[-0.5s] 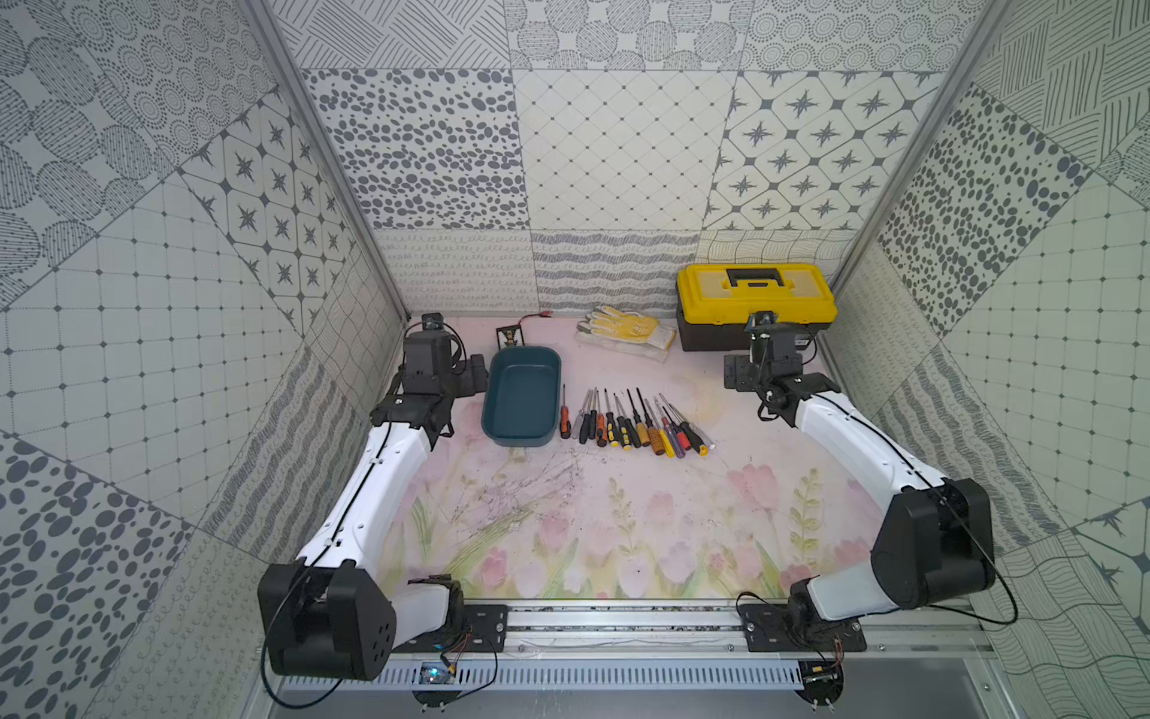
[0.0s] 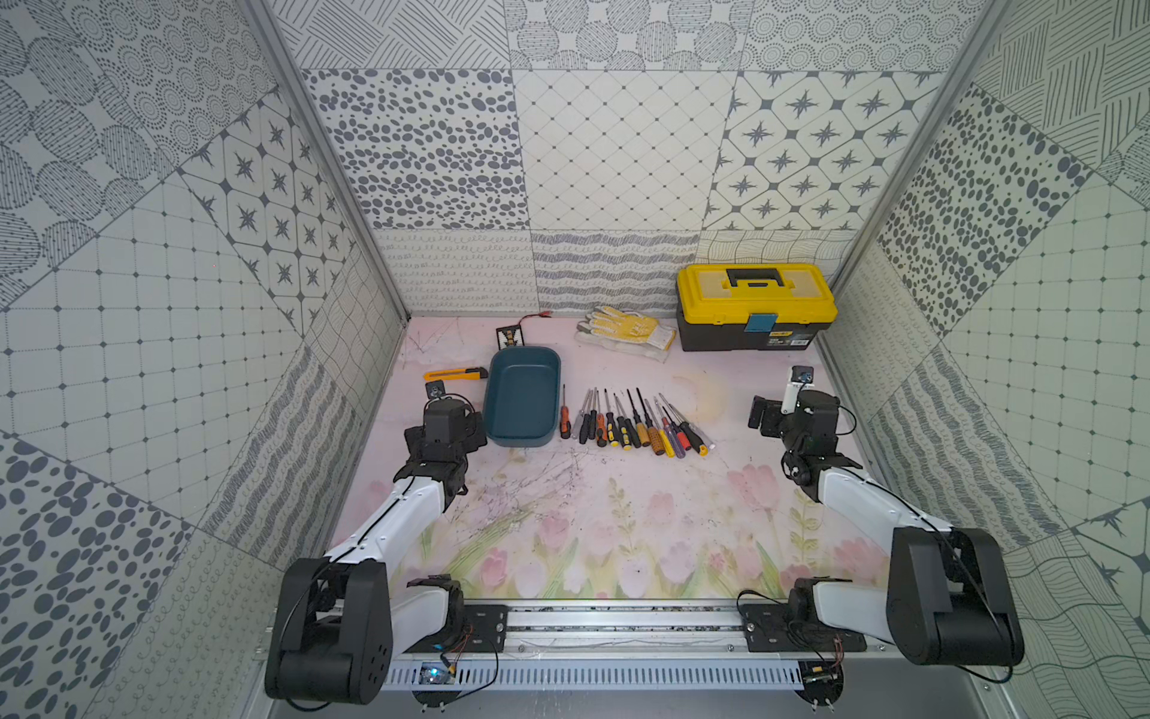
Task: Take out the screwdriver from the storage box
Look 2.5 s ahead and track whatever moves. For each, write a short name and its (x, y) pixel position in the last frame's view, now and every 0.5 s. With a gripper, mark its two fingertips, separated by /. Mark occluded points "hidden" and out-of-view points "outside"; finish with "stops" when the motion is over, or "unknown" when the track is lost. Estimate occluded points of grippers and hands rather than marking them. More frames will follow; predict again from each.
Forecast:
robot's left gripper: (421, 429)/(466, 419) (428, 445)/(472, 434) (432, 434)/(475, 425) (452, 429)/(492, 422) (461, 417)/(502, 412) (461, 417)/(501, 412)

